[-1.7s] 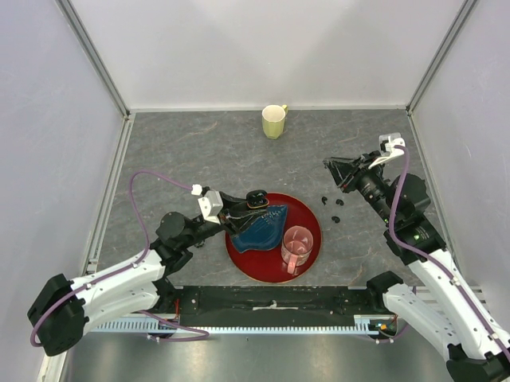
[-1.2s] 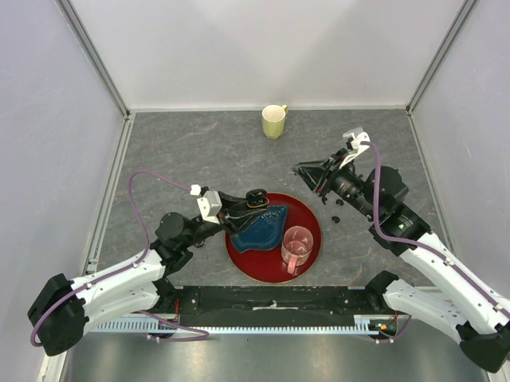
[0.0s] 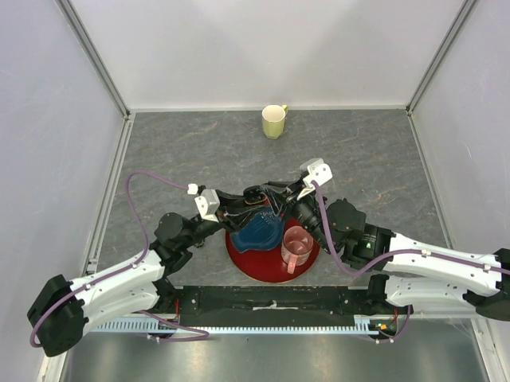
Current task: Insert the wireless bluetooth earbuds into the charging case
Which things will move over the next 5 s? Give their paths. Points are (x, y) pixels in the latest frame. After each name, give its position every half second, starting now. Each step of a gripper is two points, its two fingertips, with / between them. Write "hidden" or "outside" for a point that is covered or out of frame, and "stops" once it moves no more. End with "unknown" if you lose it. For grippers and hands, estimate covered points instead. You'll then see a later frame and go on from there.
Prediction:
black earbud: (261, 190) (258, 192) (256, 193) stops
robot's right gripper: (263, 184)/(267, 182) (260, 187)/(264, 185) (257, 189)/(261, 186) stops

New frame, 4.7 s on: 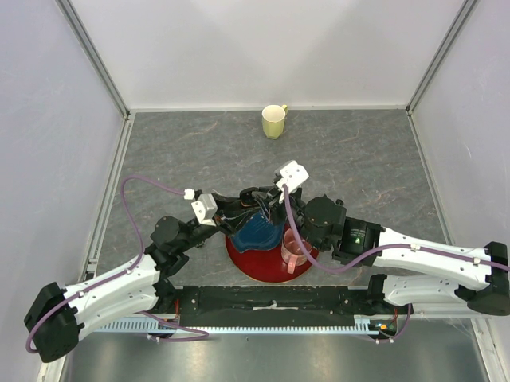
black charging case with gold trim: (250, 197) (249, 196) (249, 196) (249, 195) (246, 194) (242, 195) (234, 198) stops
robot's left gripper: (257, 199)/(260, 205) (256, 199)/(260, 205) (255, 197)/(259, 204) (255, 197)/(259, 204) (253, 195)/(257, 202) (250, 196)/(254, 203) (243, 199)/(247, 206) stops
robot's right gripper: (254, 191)/(258, 188) (254, 191)/(258, 188) (254, 195)/(257, 192) (249, 200)/(262, 189) (260, 186)/(288, 171) (309, 146)/(338, 151) (323, 179)/(346, 189) (322, 189)/(339, 195) (321, 195)/(333, 198) stops

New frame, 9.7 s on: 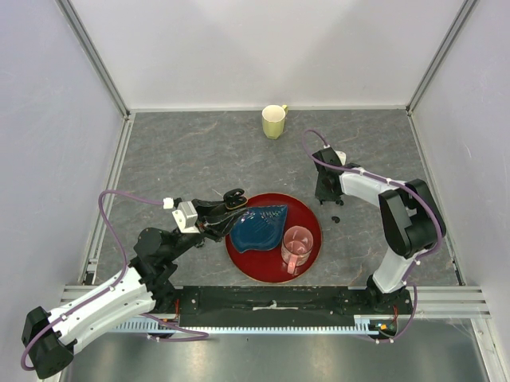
black charging case with gold trim: (235, 199) (237, 199) (240, 198) (244, 197) stops
black earbud: (321, 201) (324, 197) (311, 186) (297, 176) (271, 184) (247, 196) (242, 198) stops
robot's left gripper: (243, 200)/(247, 207) (244, 200)/(248, 207) (247, 200)/(251, 206) (250, 199)/(254, 205) stops
robot's right gripper: (321, 198)/(325, 199) (324, 193)/(328, 194) (319, 172)/(322, 172) (311, 160)/(314, 160) (269, 182)/(272, 181) (249, 189)/(252, 187) (241, 197)/(244, 195) (244, 191)/(247, 190) (241, 191)/(244, 190) (240, 193)/(243, 191) (241, 196)/(245, 194)

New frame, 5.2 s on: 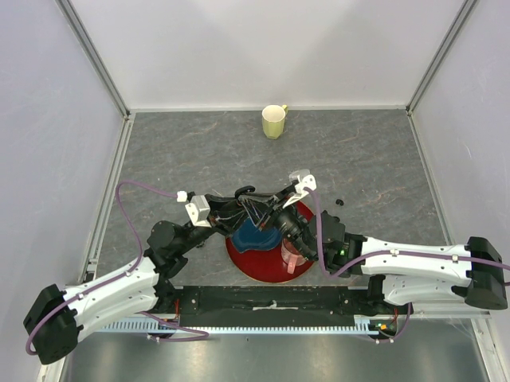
black charging case with gold trim: (245, 196) (244, 195) (243, 195) (249, 201) (255, 207) (260, 208) (261, 210) (260, 209) (260, 188) (271, 166) (280, 165)
robot's left gripper: (253, 197)/(257, 204) (252, 197)/(256, 204) (251, 197)/(255, 204) (254, 202)/(257, 209) (263, 210)/(265, 217) (267, 212)/(269, 220) (268, 213)/(269, 221) (266, 208)/(268, 216) (264, 192)/(268, 197) (271, 171)/(275, 171) (285, 173)/(288, 171)
robot's right gripper: (241, 196)/(244, 194) (233, 198)/(248, 189) (239, 189)/(259, 177) (260, 166)/(289, 159) (258, 178)/(284, 169) (257, 186)/(282, 177) (256, 193)/(280, 185) (256, 195)/(279, 188) (287, 177)/(315, 180) (310, 173)/(338, 180) (318, 175)/(345, 182)

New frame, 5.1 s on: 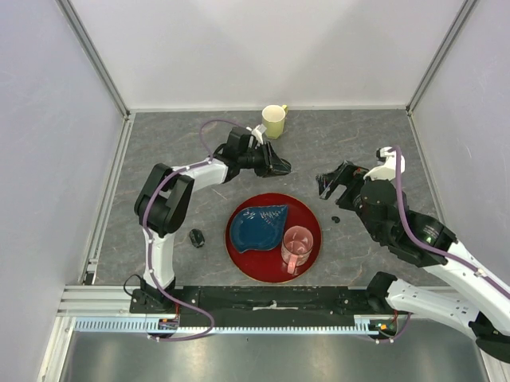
robot's left gripper: (286, 173)/(290, 171) (287, 179)/(290, 176) (286, 181)/(290, 179) (284, 181)/(292, 175) (272, 181)/(287, 172) (250, 167)/(269, 160) (193, 193)/(214, 183) (178, 229)/(199, 215) (182, 238)/(200, 225) (188, 242)/(203, 232) (192, 239)/(203, 233)
robot's right gripper: (319, 175)/(346, 183) (316, 177)/(344, 184) (315, 179)/(343, 185) (313, 182)/(341, 187) (312, 183)/(339, 189) (311, 185)/(338, 191) (302, 188)/(330, 192) (290, 190)/(317, 194) stops

